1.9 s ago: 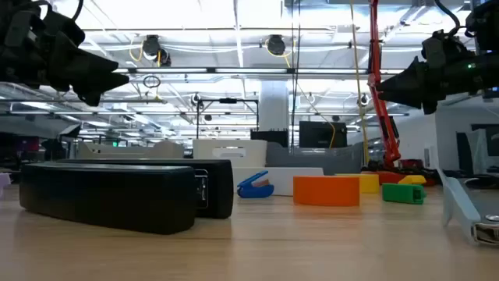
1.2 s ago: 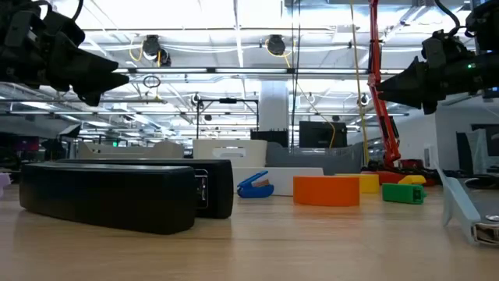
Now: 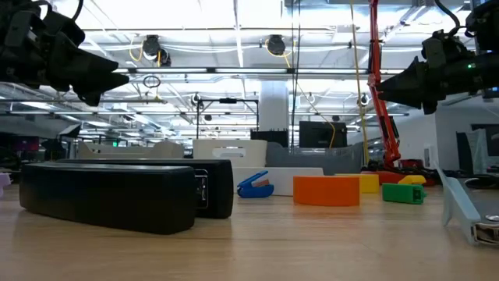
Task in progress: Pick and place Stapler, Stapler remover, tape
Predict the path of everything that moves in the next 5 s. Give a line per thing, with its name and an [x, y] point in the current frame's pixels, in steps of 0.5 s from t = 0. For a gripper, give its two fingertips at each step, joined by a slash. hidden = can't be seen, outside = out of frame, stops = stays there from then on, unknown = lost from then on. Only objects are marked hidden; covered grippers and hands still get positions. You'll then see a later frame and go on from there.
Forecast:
robot's left gripper: [128, 80]/[117, 68] [128, 80]/[117, 68] [131, 78]/[122, 66] [132, 54]/[123, 40] [130, 67]/[119, 53] [129, 76]/[119, 63] stops
robot's right gripper: [376, 90]/[378, 98] [376, 90]/[378, 98] [376, 88]/[379, 99] [379, 24]/[373, 42] [340, 60]/[340, 74] [379, 132]/[381, 139] [374, 152]/[383, 157] [356, 146]/[366, 153] [356, 159]/[366, 165] [354, 166]/[363, 172] [357, 186]/[366, 190]

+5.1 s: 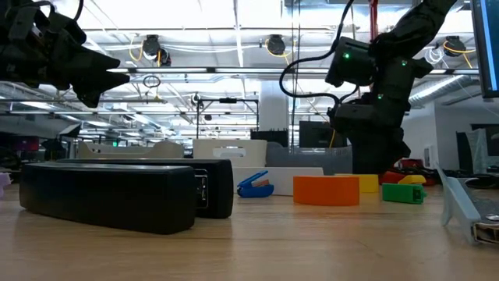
yellow tape roll: [357, 183] [363, 175] [303, 84] [262, 31] [240, 26] [232, 27] [233, 36] [234, 38] [233, 35] [232, 30] [232, 27]
robot's left gripper: [129, 79]/[119, 66] [128, 81]/[121, 61] [132, 52]/[125, 30] [140, 41]/[134, 19] [180, 9]/outside [222, 12]/outside [233, 27]/[233, 4] [220, 48]/[222, 29] [226, 31]/[227, 10] [230, 21]/outside [234, 17]/outside
robot's right gripper: [357, 185]/[366, 189] [365, 187]/[367, 188] [298, 96]/[300, 99] [257, 45]/[257, 49] [231, 35]/[231, 39] [231, 40]/[232, 44] [233, 51]/[235, 54] [232, 49]/[233, 52] [232, 47]/[233, 51] [231, 43]/[232, 47] [231, 41]/[232, 44]

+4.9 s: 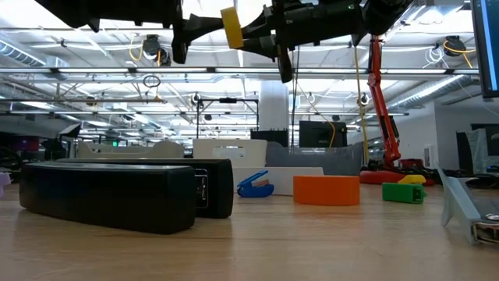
yellow tape roll: [232, 28] [232, 22] [218, 41] [186, 84] [155, 127] hidden hidden hidden hidden hidden hidden
robot's left gripper: [232, 19]/outside [235, 6]/[235, 1] [223, 29]/[223, 24] [174, 83]/[176, 82] [151, 131]/[152, 131] [160, 154]/[162, 154] [166, 167]/[168, 167] [170, 166]/[179, 165] [161, 134]/[173, 130] [153, 67]/[159, 51] [152, 54]/[157, 37]
robot's right gripper: [231, 41]/[232, 45] [230, 39]/[231, 43] [239, 58]/[242, 73] [262, 81]/[263, 100] [280, 20]/[275, 39] [319, 19]/[314, 37] [325, 18]/[319, 38] [325, 14]/[319, 34] [324, 10]/[319, 30] [324, 3]/[319, 25] outside/[341, 0]

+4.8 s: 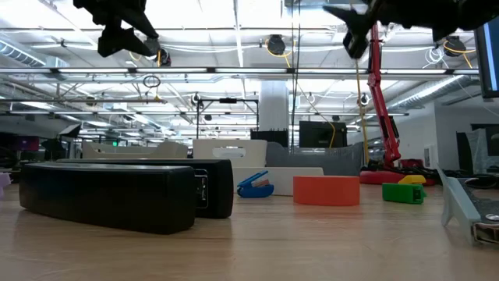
green tape roll: hidden hidden hidden hidden hidden hidden hidden hidden hidden [412, 87] [318, 39]
robot's left gripper: [152, 56]/[157, 39] [153, 53]/[158, 37] [153, 54]/[158, 38] [153, 54]/[158, 38] [153, 54]/[158, 38] [153, 54]/[158, 38] [153, 54]/[158, 38] [153, 54]/[158, 38] [153, 54]/[158, 38] [165, 42]/[171, 23] [201, 37]/[205, 13]
robot's right gripper: outside/[324, 5] [439, 24]/[427, 46] outside outside outside outside outside outside outside [396, 104]/[397, 109] [303, 50]/[303, 53]

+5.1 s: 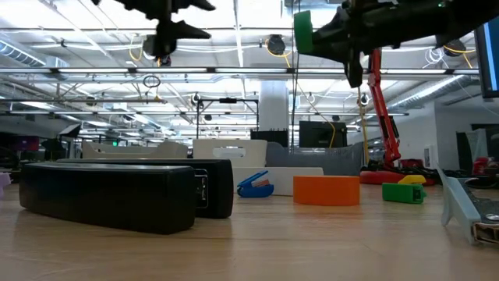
green tape roll: [304, 33] [296, 35] [293, 29] [289, 29] [286, 31] [283, 31] [280, 28] [276, 30] [224, 71] [166, 110] [146, 128]
robot's left gripper: [211, 36]/[214, 11] [255, 22]/outside [271, 18]/outside [275, 23]/outside [280, 21]/outside [280, 18]/[281, 3] [280, 11]/[280, 6] [275, 17]/[275, 11] [234, 59]/[235, 55] [168, 110]/[170, 109] [146, 135]/[148, 135]
robot's right gripper: [299, 47]/[300, 50] [291, 50]/[291, 54] [289, 45]/[290, 50] [286, 45]/[286, 50] [280, 48]/[280, 53] [278, 46]/[278, 50] [274, 42]/[275, 49] [281, 19]/[279, 44] [299, 23]/[297, 48] [299, 17]/[296, 40] [300, 14]/[296, 36]

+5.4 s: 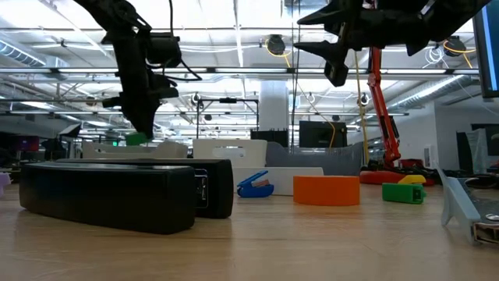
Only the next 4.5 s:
robot's left gripper: [147, 137]/[149, 137] [150, 140]/[153, 139] [151, 162]/[153, 162] [148, 164]/[151, 164] [146, 164]/[153, 165] [142, 147]/[152, 147] [154, 94]/[162, 87] [155, 61]/[160, 52] [145, 53]/[150, 43] [141, 59]/[144, 47]
robot's right gripper: [296, 24]/[294, 44] [296, 32]/[294, 52] [296, 32]/[294, 52] [296, 32]/[294, 52] [296, 32]/[294, 52] [295, 32]/[295, 52] [295, 31]/[294, 51] outside [332, 1]/[329, 14] [330, 53]/[330, 54]

